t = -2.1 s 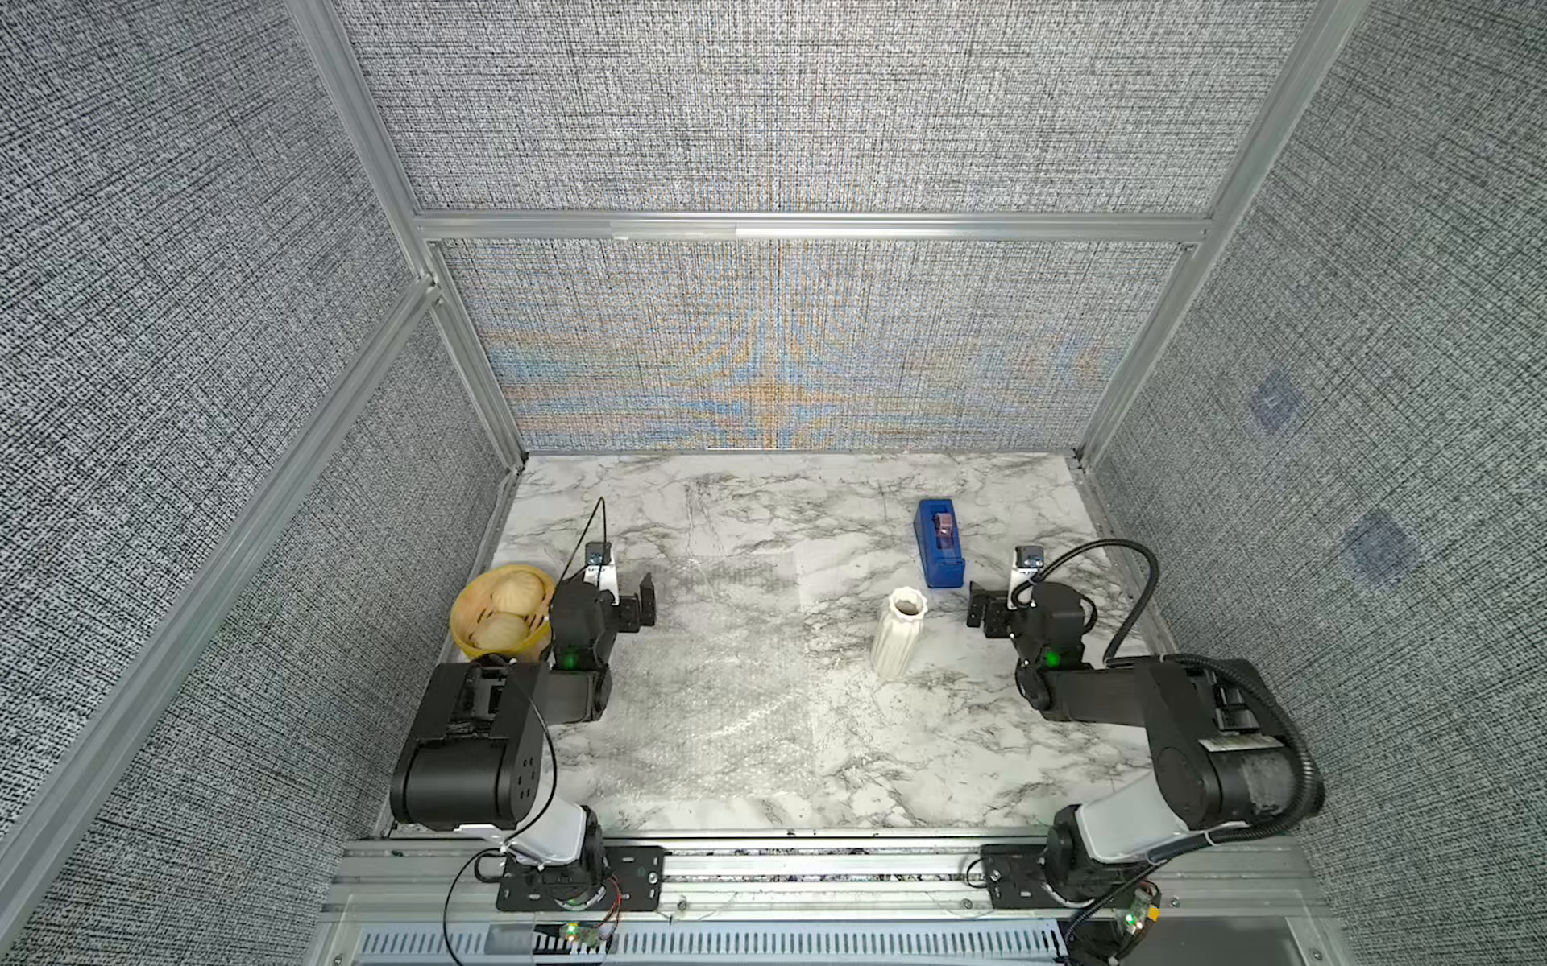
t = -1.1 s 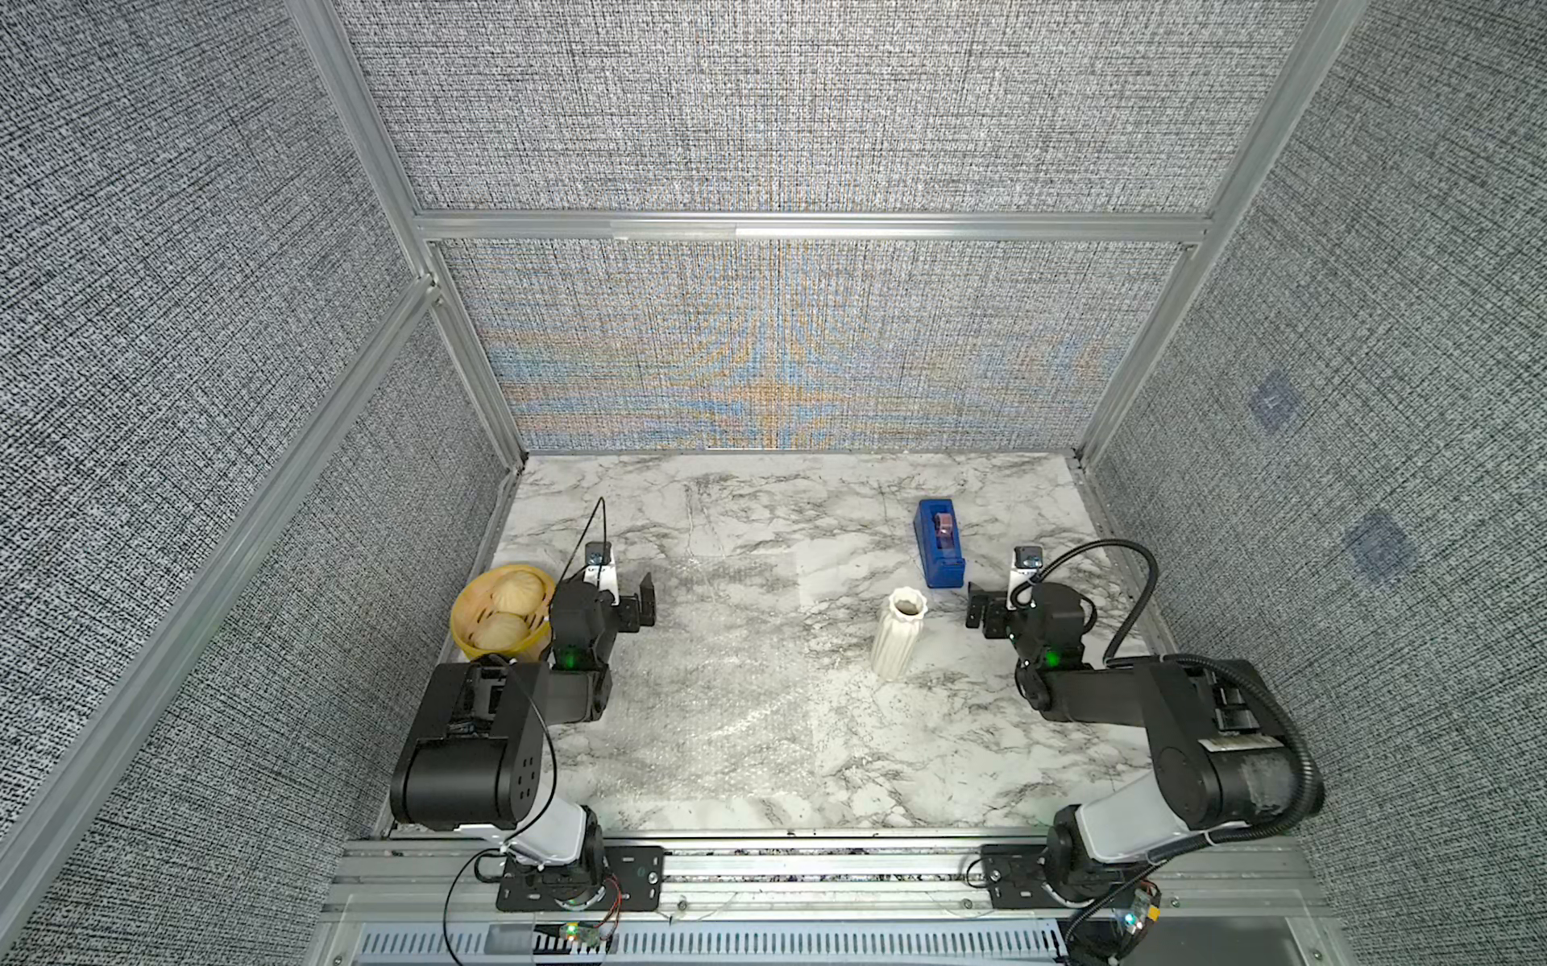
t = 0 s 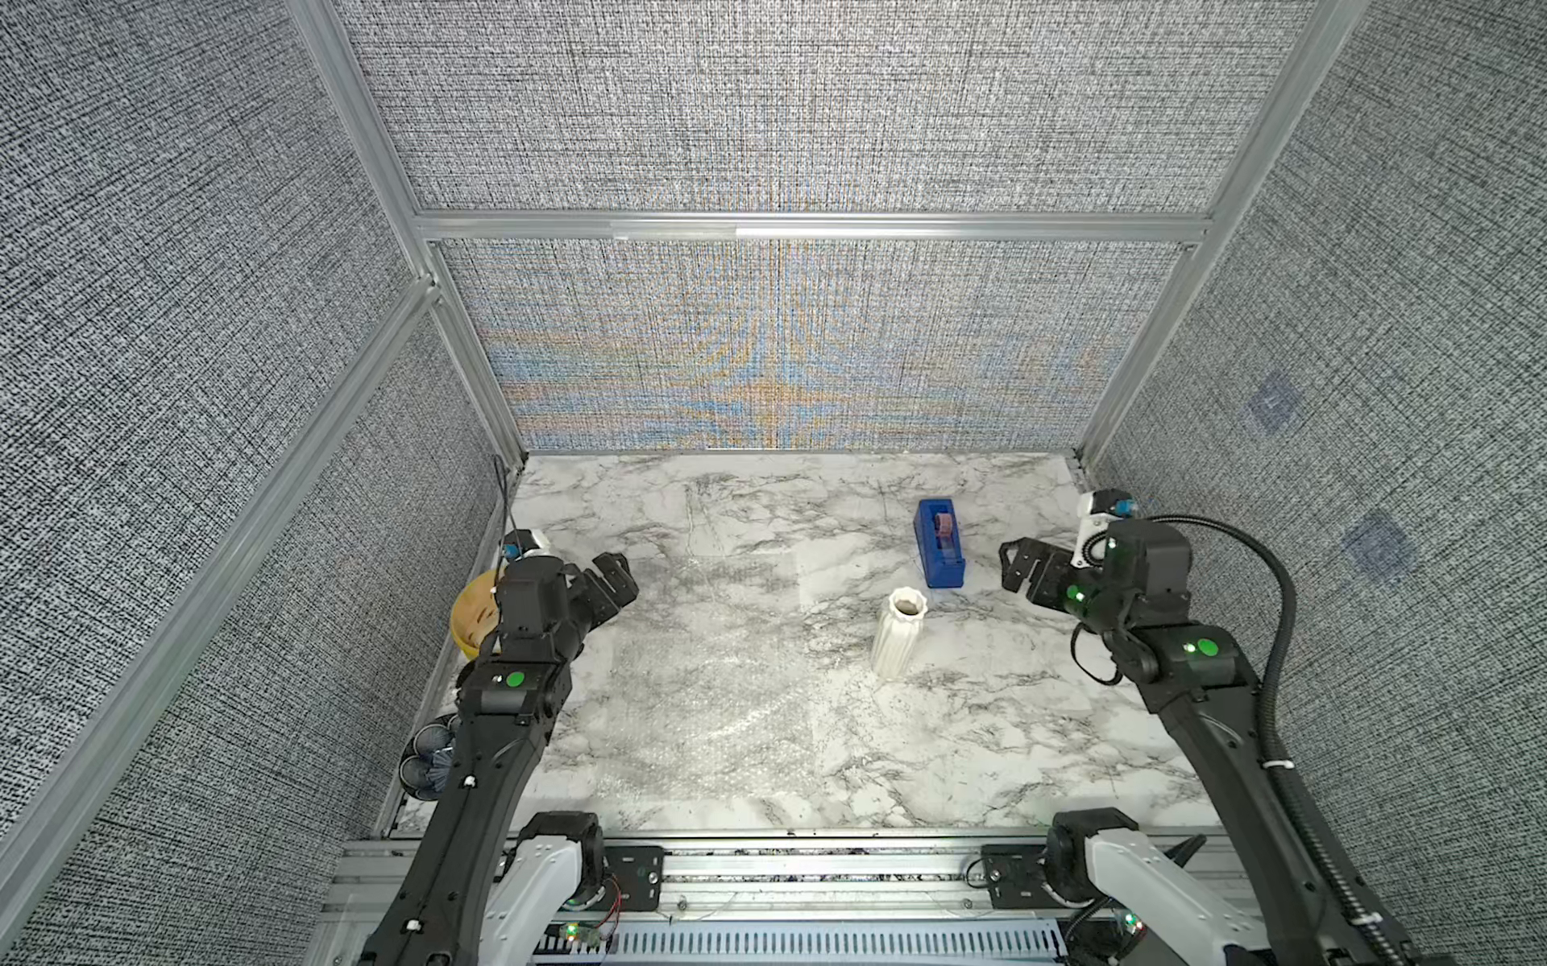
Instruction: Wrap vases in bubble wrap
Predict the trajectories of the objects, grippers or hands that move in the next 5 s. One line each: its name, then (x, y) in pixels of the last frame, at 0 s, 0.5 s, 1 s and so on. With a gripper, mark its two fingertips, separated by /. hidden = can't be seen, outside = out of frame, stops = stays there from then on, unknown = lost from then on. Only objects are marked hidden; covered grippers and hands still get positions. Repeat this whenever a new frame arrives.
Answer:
clear bubble wrap sheet: (711, 669) (711, 669) (718, 665) (743, 655) (763, 653) stops
robot's left gripper: (568, 593)/(622, 559) (662, 660)/(720, 642) (685, 672)/(740, 662) (743, 616)/(794, 607) (742, 591)/(797, 578) (653, 623)/(706, 604) (674, 653)/(720, 633) (684, 683)/(724, 664) (635, 655)/(687, 630) (626, 656)/(680, 632) (622, 656)/(676, 633)
robot's right gripper: (1005, 547)/(1068, 566) (990, 575)/(1055, 589) (1001, 573)/(1069, 586) (1003, 578)/(1071, 591) (999, 584)/(1067, 597) (996, 585)/(1063, 597) (993, 583)/(1059, 593) (989, 584)/(1056, 594) (941, 592)/(1003, 592) (927, 599)/(960, 600) (918, 603)/(933, 603)

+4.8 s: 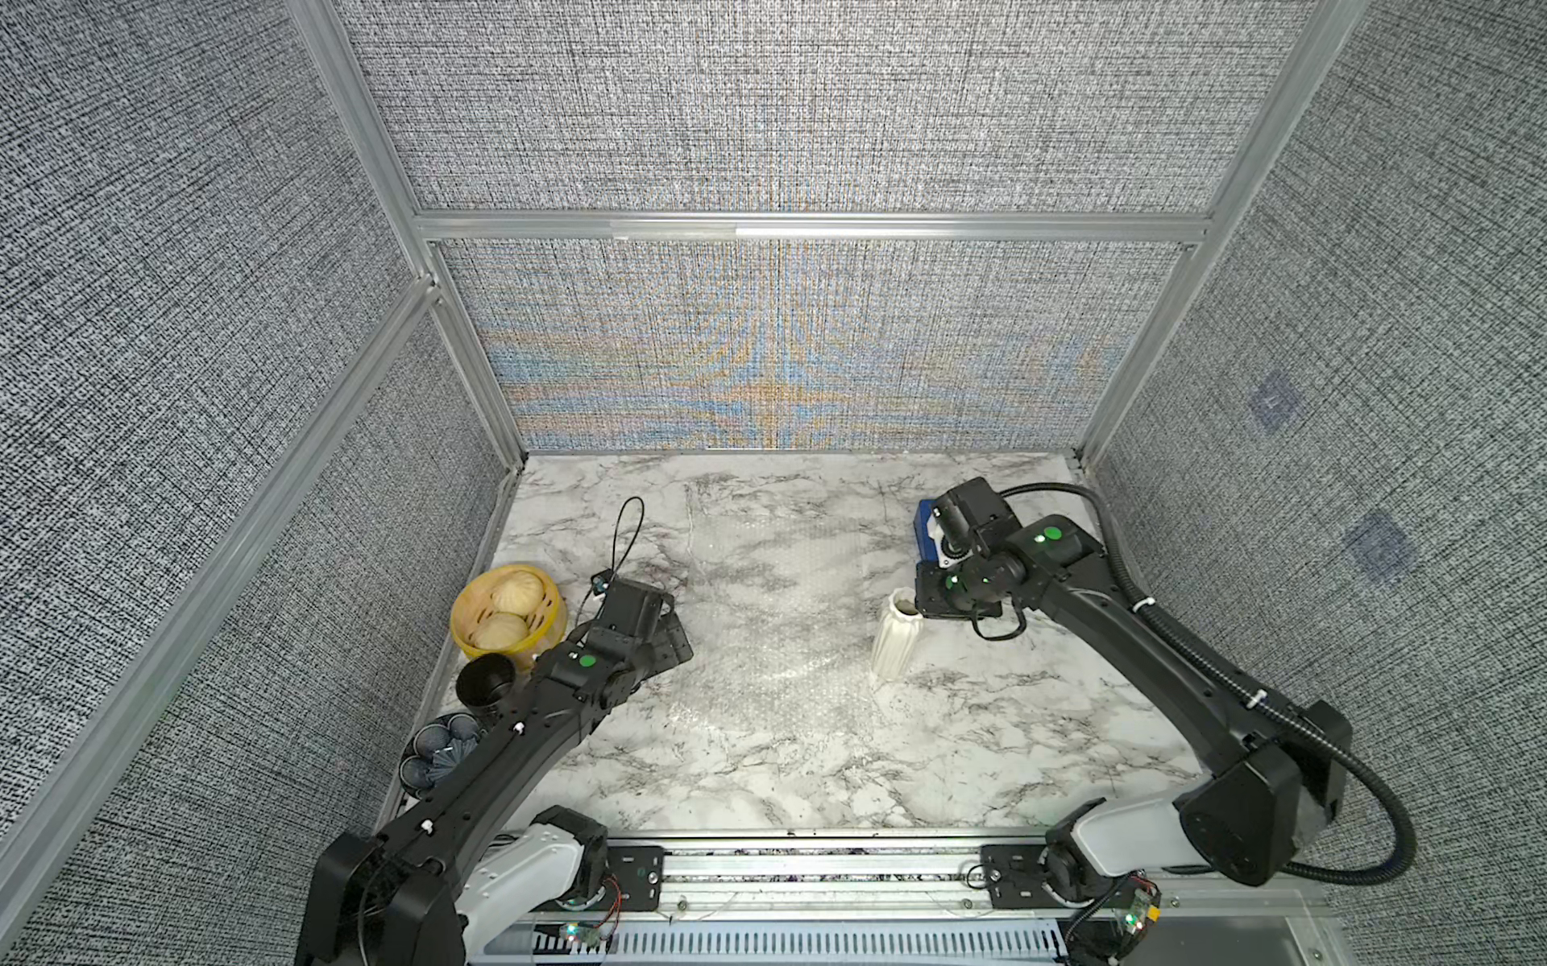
white ribbed vase: (899, 635) (899, 635) (888, 615) (840, 613) (814, 622) (811, 630) (810, 633) (810, 633) (804, 632) (795, 630) (757, 660)
robot's left gripper: (621, 656)/(676, 633) (623, 653)/(677, 630) (663, 628)/(716, 615) (740, 588)/(785, 616) (792, 597)/(822, 648) (802, 611)/(821, 650) (807, 616)/(821, 650) (806, 613)/(825, 658) (808, 616)/(823, 653) (781, 612)/(795, 649) (755, 642)/(759, 680)
robot's right gripper: (918, 602)/(938, 603) (921, 602)/(923, 602) (932, 588)/(936, 588) (867, 594)/(870, 596) (855, 601)/(858, 603) (853, 606)/(856, 607) (856, 606)/(859, 608) (851, 608)/(854, 610) (853, 605)/(856, 607) (900, 604)/(929, 620) (874, 637)/(897, 649)

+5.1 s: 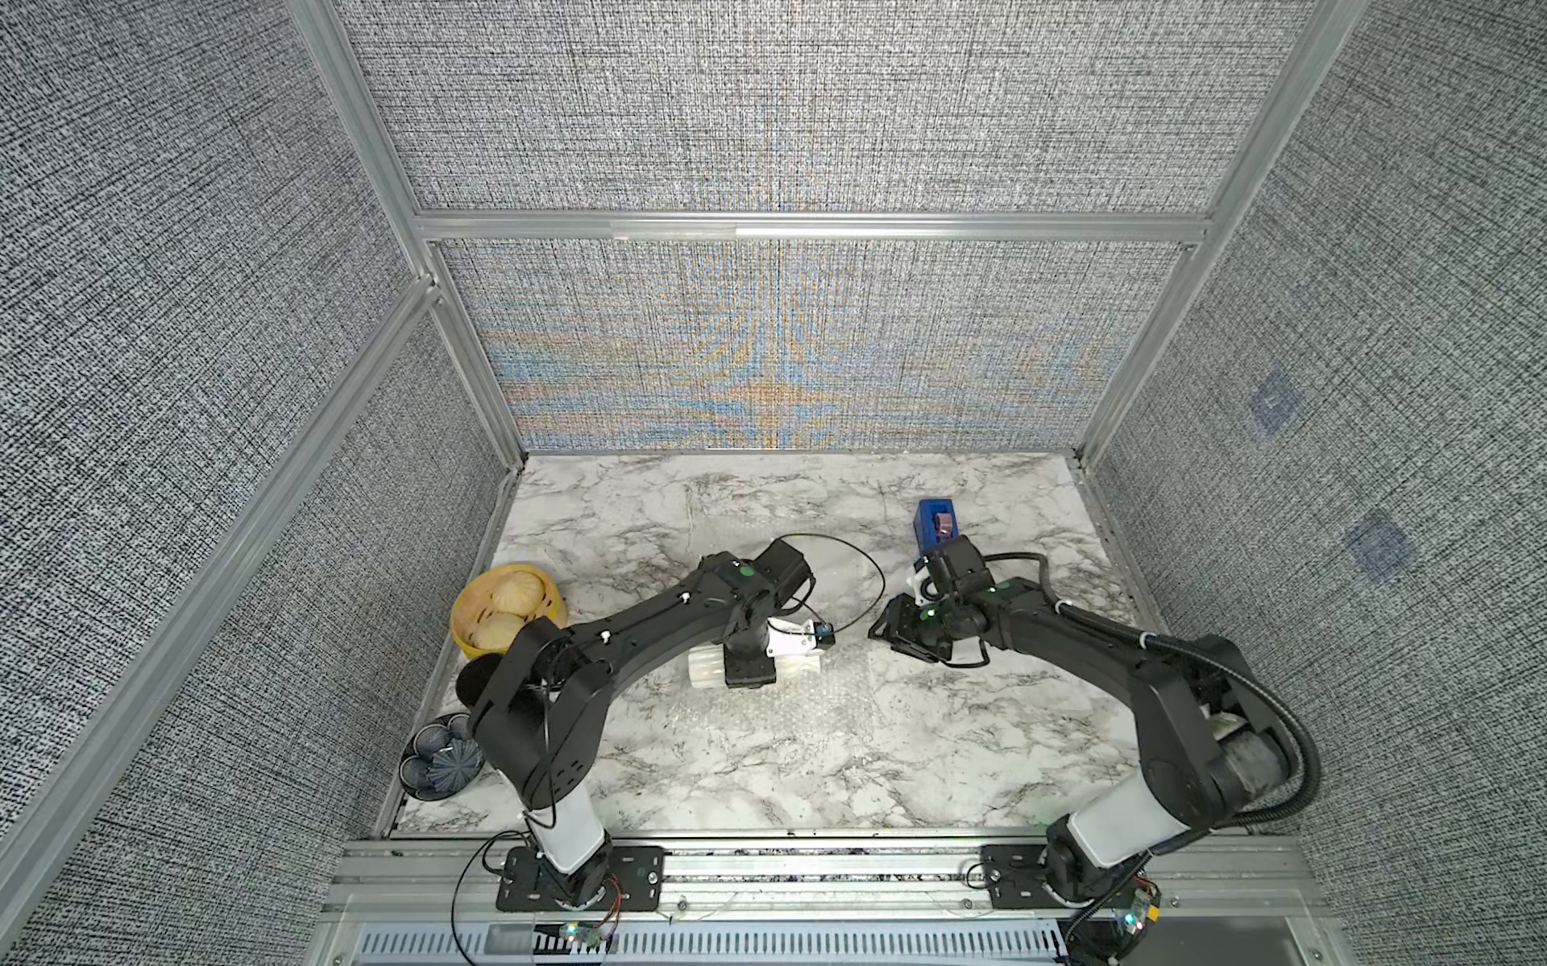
white ribbed vase: (752, 664) (767, 666) (776, 664) (781, 659) (778, 657) (778, 649) stops
robot's left gripper: (753, 646)/(755, 684) (770, 651)/(766, 687) (777, 651)/(773, 687) (768, 638)/(771, 677) (765, 641)/(773, 680) (766, 622)/(778, 661) (762, 623)/(777, 659) (763, 614)/(780, 651) stops
robot's right gripper: (869, 634)/(892, 646) (854, 636)/(875, 647) (853, 629)/(859, 632) (860, 625)/(862, 627) (876, 621)/(887, 625) (868, 666)/(888, 657) (816, 717)/(826, 689) (811, 749)/(811, 715) (813, 722)/(813, 692) (816, 704)/(816, 702) (821, 694)/(821, 693)

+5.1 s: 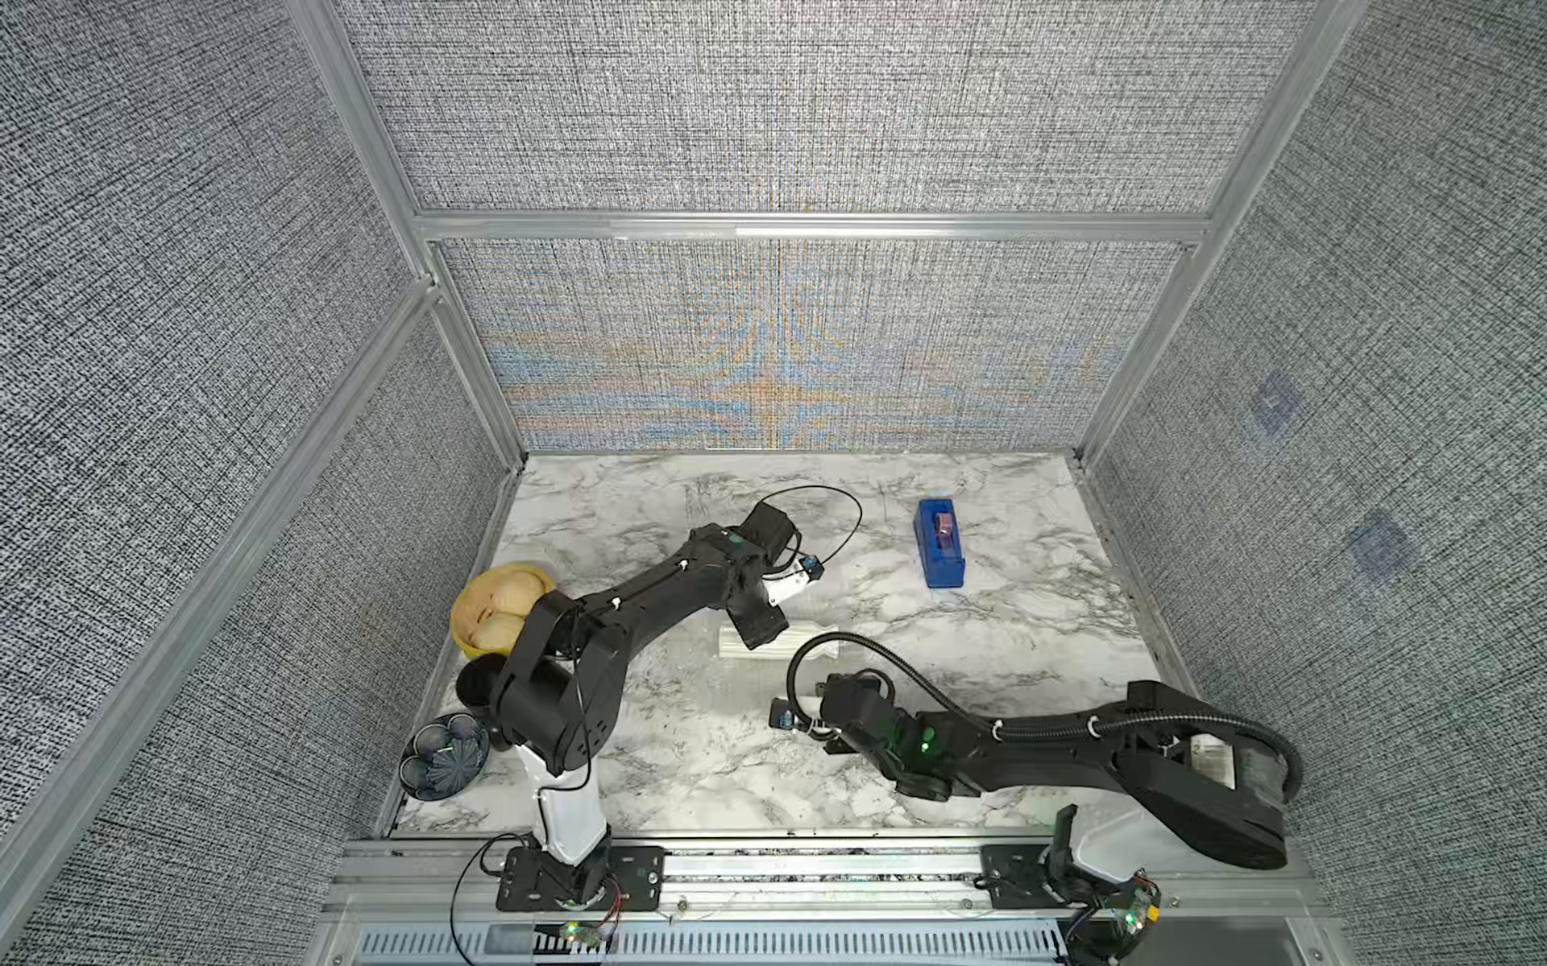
clear bubble wrap sheet: (761, 647) (761, 625) (761, 612) (761, 606) (761, 606) (761, 606) (762, 606) (765, 606) (768, 606) stops
robot's left gripper: (752, 607)/(769, 638) (742, 589)/(761, 619) (731, 573)/(752, 600) (712, 549)/(736, 581) (757, 655)/(759, 694) (754, 633)/(754, 681) (751, 610)/(754, 655) (758, 598)/(761, 641) (757, 602)/(760, 642) (754, 609)/(758, 644) (759, 623)/(763, 658)
robot's right gripper: (820, 686)/(821, 685) (817, 633)/(818, 632) (818, 621)/(818, 619) (814, 617)/(815, 615) (813, 615)/(814, 613) (813, 614)/(813, 613) (814, 612)/(815, 611) (816, 598)/(817, 597) (847, 592)/(865, 575) (844, 628)/(856, 588) (839, 663)/(839, 601)

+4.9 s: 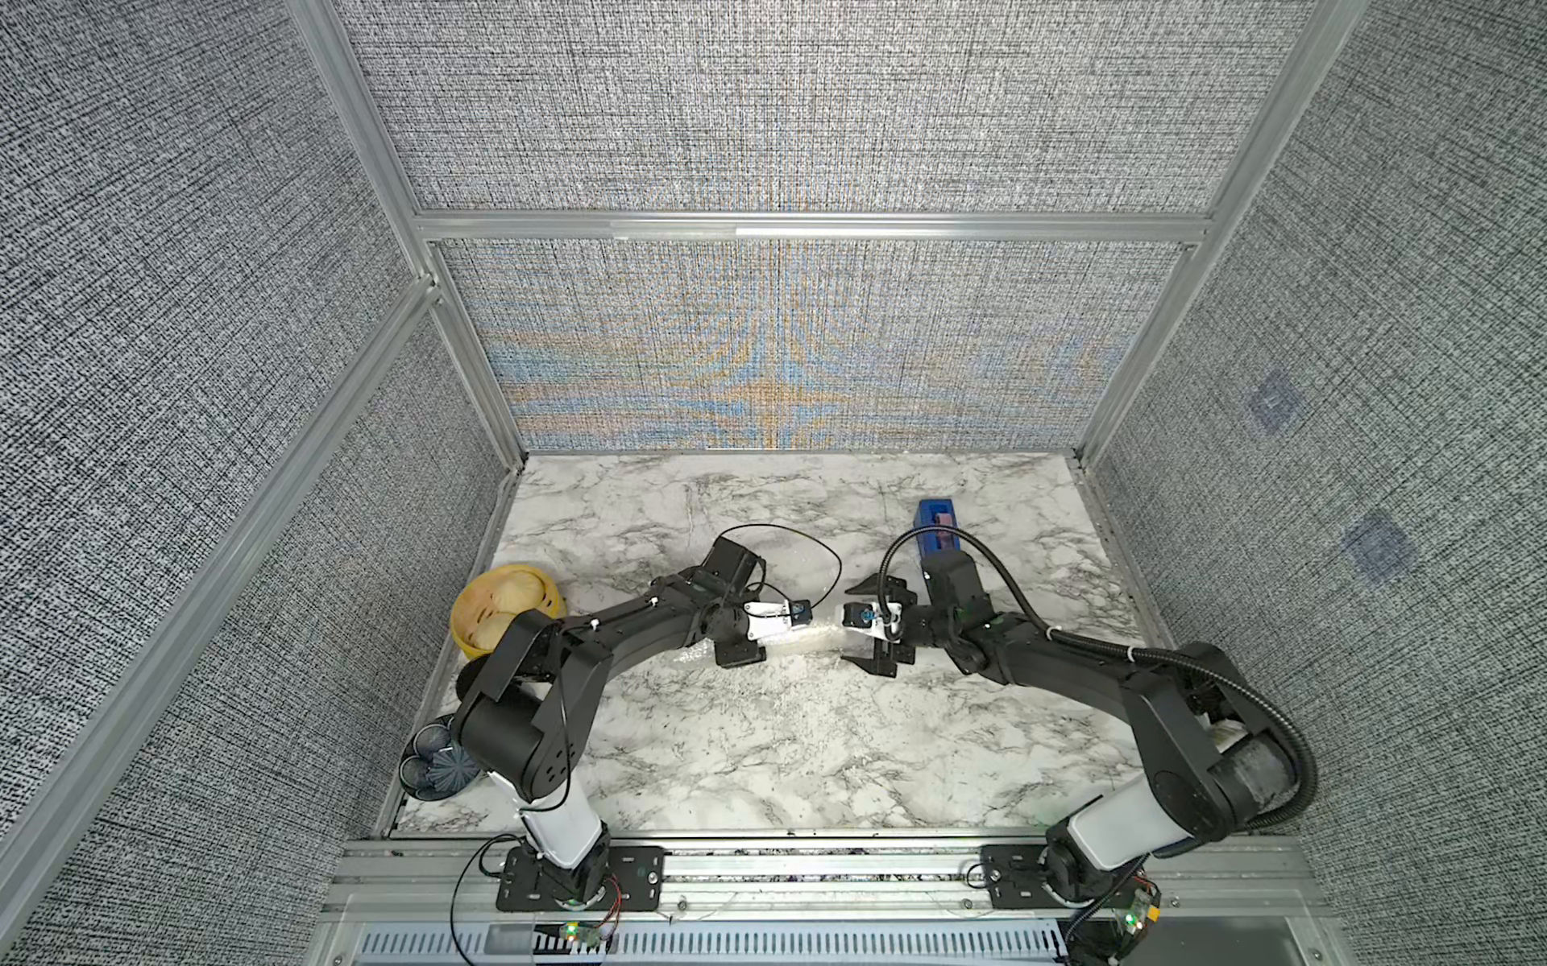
robot's left gripper: (758, 621)/(762, 656) (756, 628)/(760, 661) (757, 630)/(761, 662) (739, 573)/(757, 633) (766, 605)/(772, 663) (768, 630)/(769, 684) stops
robot's right gripper: (842, 656)/(847, 594) (824, 679)/(818, 620) (811, 651)/(809, 624) (822, 654)/(816, 621) (827, 661)/(824, 630) (826, 661)/(824, 631) (827, 659)/(825, 630) (829, 658)/(829, 626) (844, 644)/(847, 601) (837, 673)/(838, 621) (829, 657)/(833, 604)

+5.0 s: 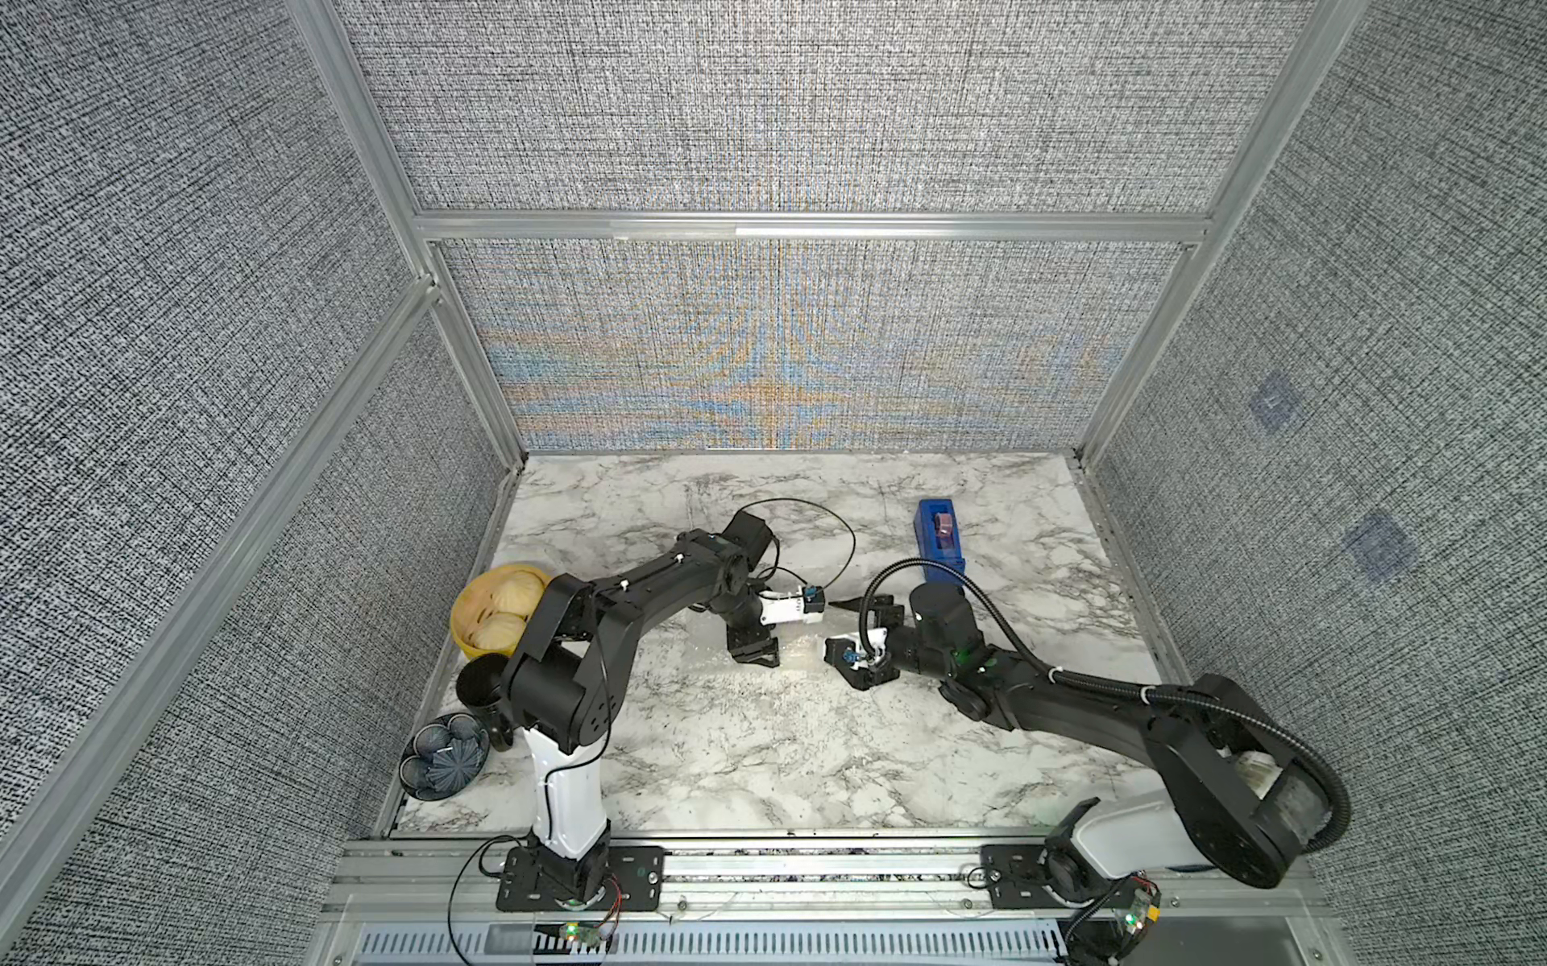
robot's left gripper: (772, 633)/(775, 665) (772, 633)/(775, 664) (770, 628)/(774, 660) (756, 585)/(768, 629) (766, 608)/(772, 657) (787, 604)/(790, 650) (765, 610)/(770, 653) stops

